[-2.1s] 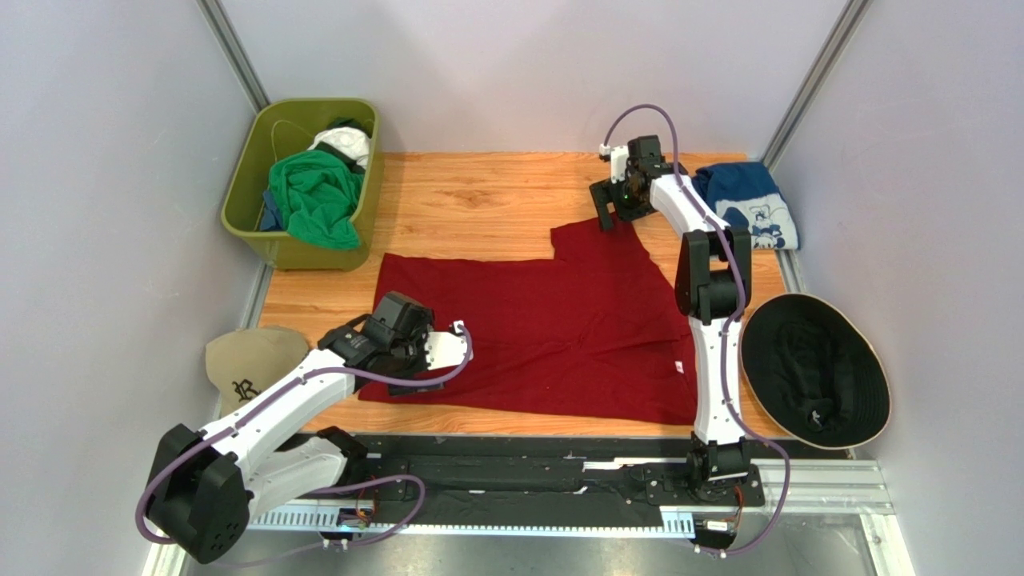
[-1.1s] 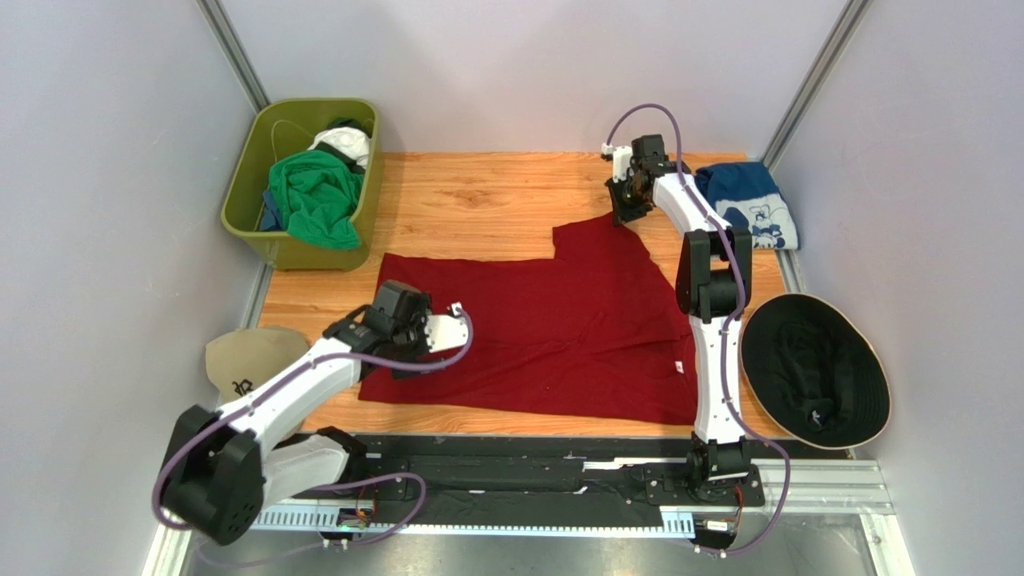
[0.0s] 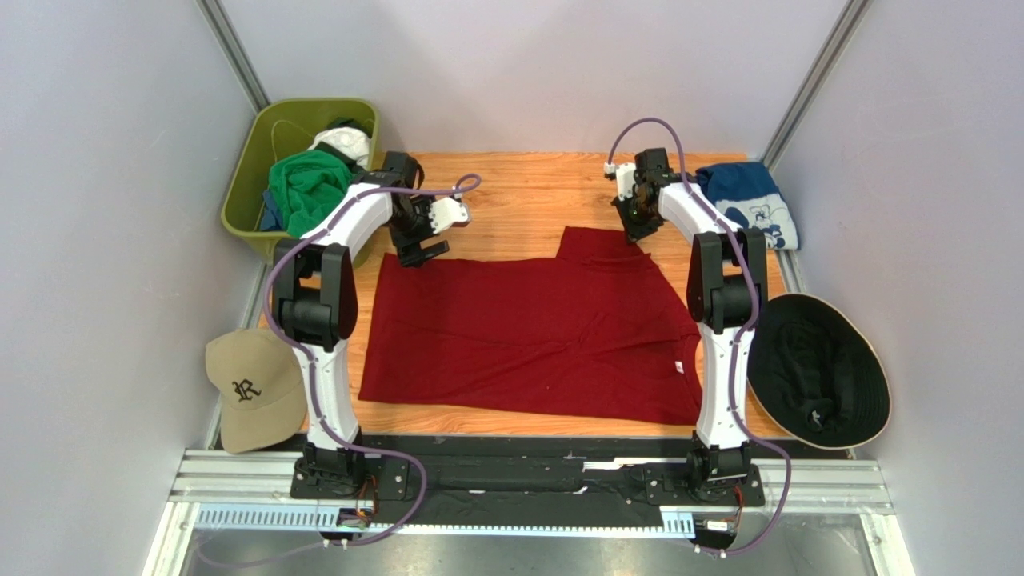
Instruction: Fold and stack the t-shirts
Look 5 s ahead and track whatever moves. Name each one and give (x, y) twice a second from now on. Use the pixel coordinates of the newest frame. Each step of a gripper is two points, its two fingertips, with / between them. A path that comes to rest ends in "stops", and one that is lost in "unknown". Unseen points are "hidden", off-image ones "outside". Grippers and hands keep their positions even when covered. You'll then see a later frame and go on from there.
dark red t-shirt: (541, 333) (541, 333) (541, 333) (539, 331) (536, 330) (536, 330) (530, 338) (530, 350) stops
left gripper: (448, 246)/(422, 222) (437, 244)/(422, 213) (426, 250)/(412, 227) (410, 255)/(400, 244) (394, 260)/(389, 256) (395, 258)/(390, 254) (390, 274)/(385, 271) (382, 290)/(378, 285) (381, 304)/(374, 299) (381, 311)/(376, 307) (384, 325)/(377, 321)
right gripper: (632, 238)/(638, 237) (632, 241)/(638, 240) (633, 245)/(639, 244) (634, 248)/(640, 246) (637, 244)/(644, 243) (646, 236)/(652, 234) (653, 272)/(659, 271) (664, 299)/(670, 299) (667, 318)/(674, 318) (667, 335)/(673, 335) (666, 343)/(672, 343)

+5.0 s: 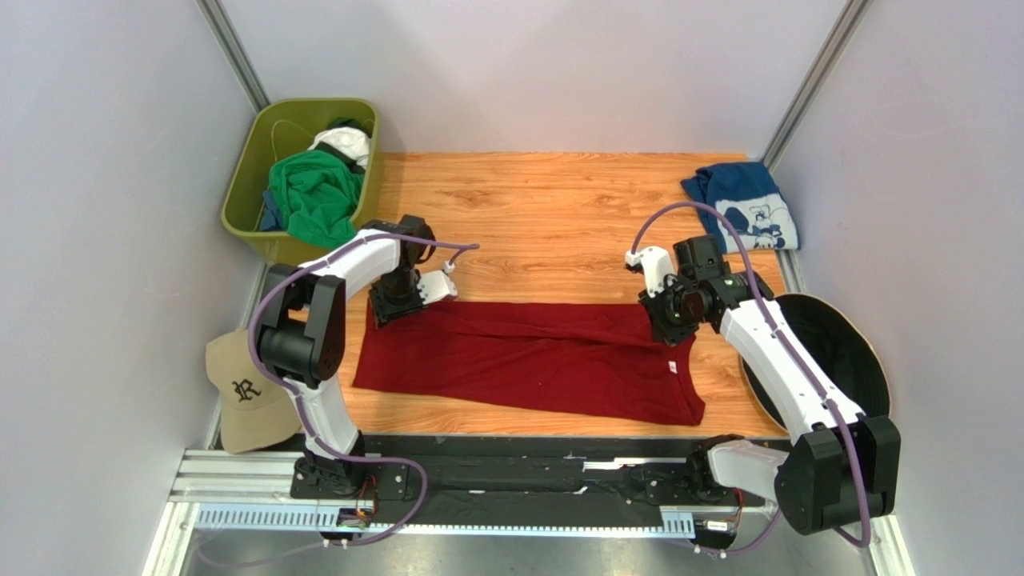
right gripper: (666, 342)/(672, 342) (667, 350)/(674, 350) (669, 361)/(675, 361) (664, 372)/(674, 372) (647, 376)/(667, 387) (633, 358)/(653, 371) (611, 333)/(631, 348) (607, 333)/(624, 345) (609, 337)/(622, 345) (606, 349)/(617, 356) (596, 375)/(609, 378)

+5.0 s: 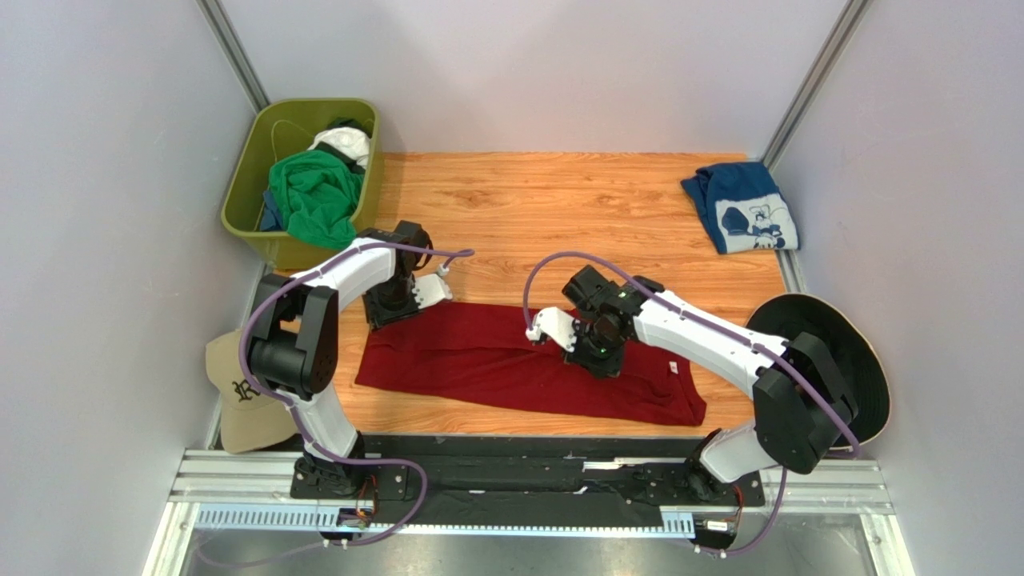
dark red t-shirt: (533, 358) (533, 358) (533, 358) (533, 358) (533, 358) (533, 358) (533, 358) (533, 343) (531, 308) (530, 284) (534, 283)
left gripper: (381, 330)/(373, 325) (381, 330)/(372, 325) (397, 329)/(382, 320) (440, 312)/(410, 296) (452, 327)/(426, 308) (456, 333)/(432, 311) (457, 323)/(436, 302) (458, 330)/(444, 305) (463, 327)/(458, 299) (478, 331)/(483, 302) (499, 355)/(513, 327)
right gripper: (597, 373)/(610, 376) (579, 400)/(603, 407) (567, 381)/(611, 395) (572, 360)/(618, 379) (578, 343)/(621, 365) (579, 346)/(623, 368) (579, 349)/(624, 369) (576, 324)/(619, 344) (568, 268)/(607, 289) (559, 229)/(595, 249) (554, 215)/(589, 235)

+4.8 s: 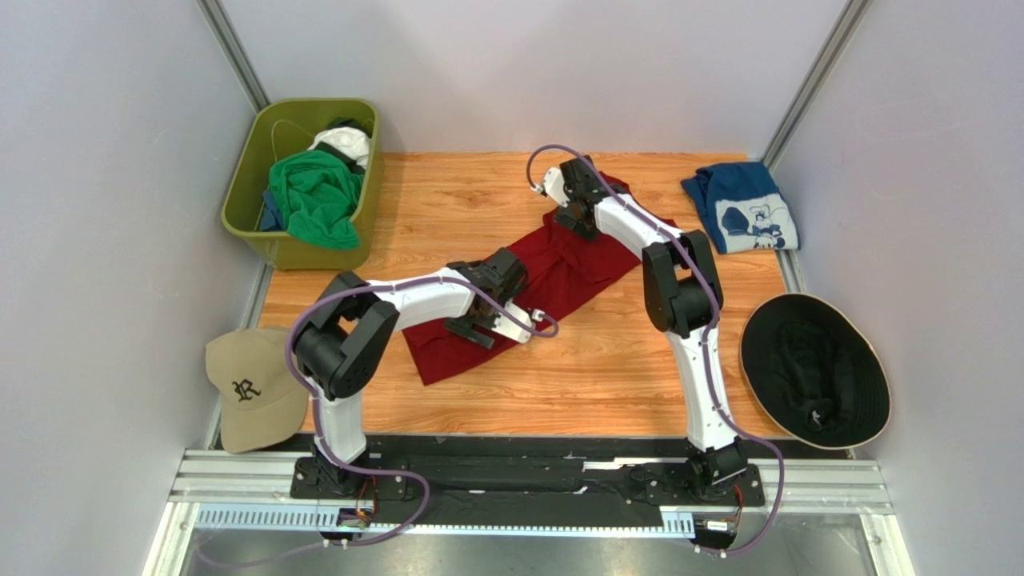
dark red t-shirt: (531, 278) (538, 288) (538, 292) stops
left gripper: (491, 342)/(502, 314) (509, 371)/(526, 344) (525, 380)/(542, 352) (542, 390)/(558, 361) (559, 399)/(574, 368) (575, 387)/(586, 349) (552, 364)/(557, 294) (484, 333)/(469, 256) (456, 319)/(430, 251) (448, 278)/(411, 230) (450, 277)/(412, 231)
right gripper: (557, 219)/(592, 240) (550, 210)/(586, 229) (541, 211)/(577, 228) (531, 212)/(568, 226) (524, 211)/(561, 224) (523, 211)/(560, 222) (531, 214)/(569, 230) (574, 278)/(615, 303) (534, 379)/(585, 390) (490, 429)/(545, 426) (481, 435)/(535, 431)

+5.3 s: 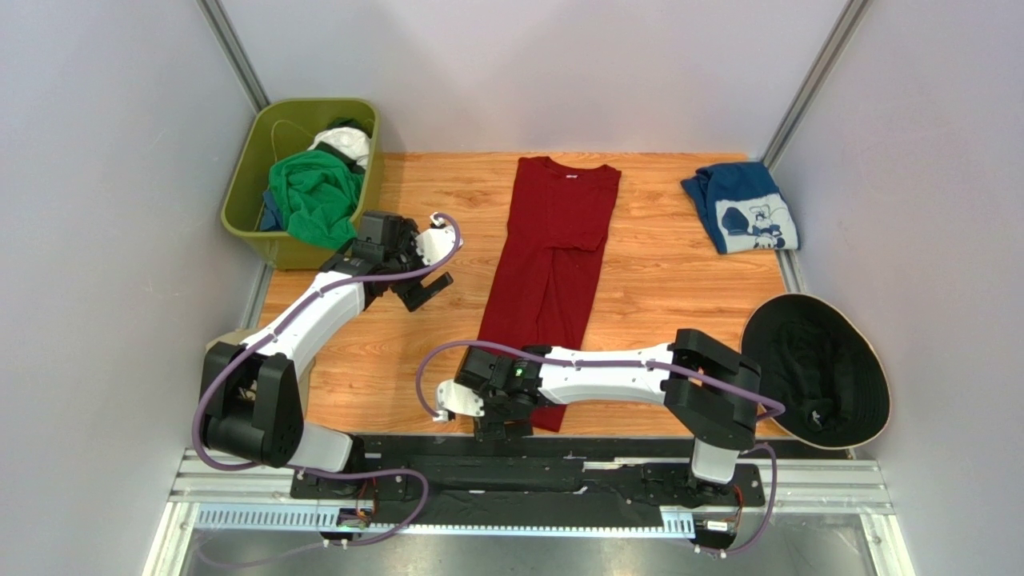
dark red t-shirt: (542, 296) (542, 296) (542, 296) (542, 294) (540, 307) (546, 292) (548, 273) stops
right gripper: (477, 437)/(530, 432) (477, 430)/(530, 427) (477, 418)/(523, 415) (485, 405)/(503, 405) (484, 416)/(498, 415) (496, 368)/(510, 369) (515, 312)/(528, 314) (520, 294)/(533, 297) (514, 286)/(527, 287) (510, 279)/(525, 282) (511, 268)/(543, 277)

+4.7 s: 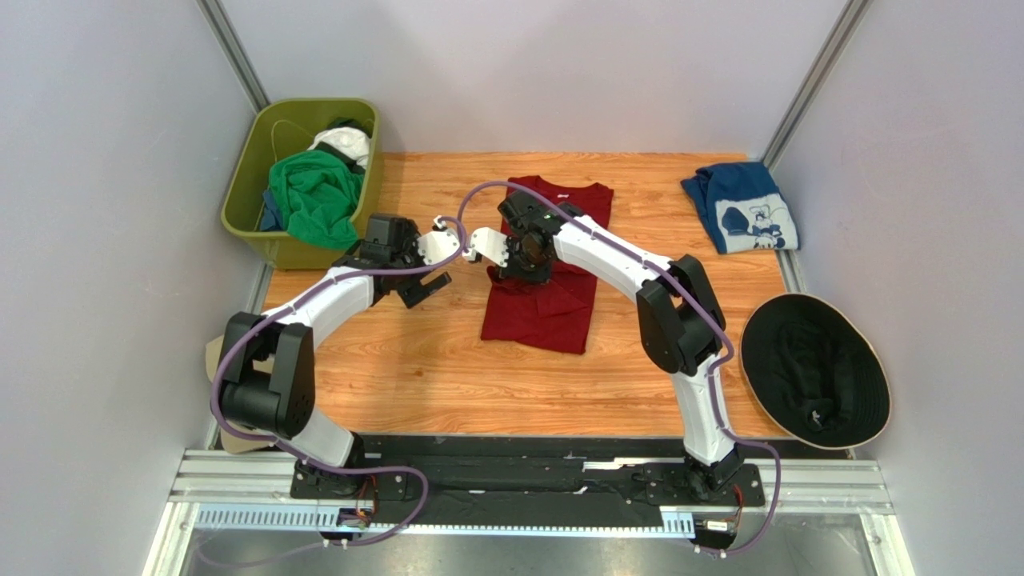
left gripper: (448, 277)/(418, 232) (447, 274)/(415, 231) (445, 272)/(413, 229) (456, 267)/(438, 278) (488, 291)/(475, 324) (494, 310)/(486, 334) (500, 320)/(492, 340) (501, 325)/(492, 342) (500, 329)/(491, 342) stops
right gripper: (509, 278)/(526, 282) (513, 263)/(551, 275) (524, 260)/(569, 276) (537, 310)/(585, 325) (541, 344)/(590, 357) (538, 348)/(586, 360) (542, 354)/(590, 367) stops

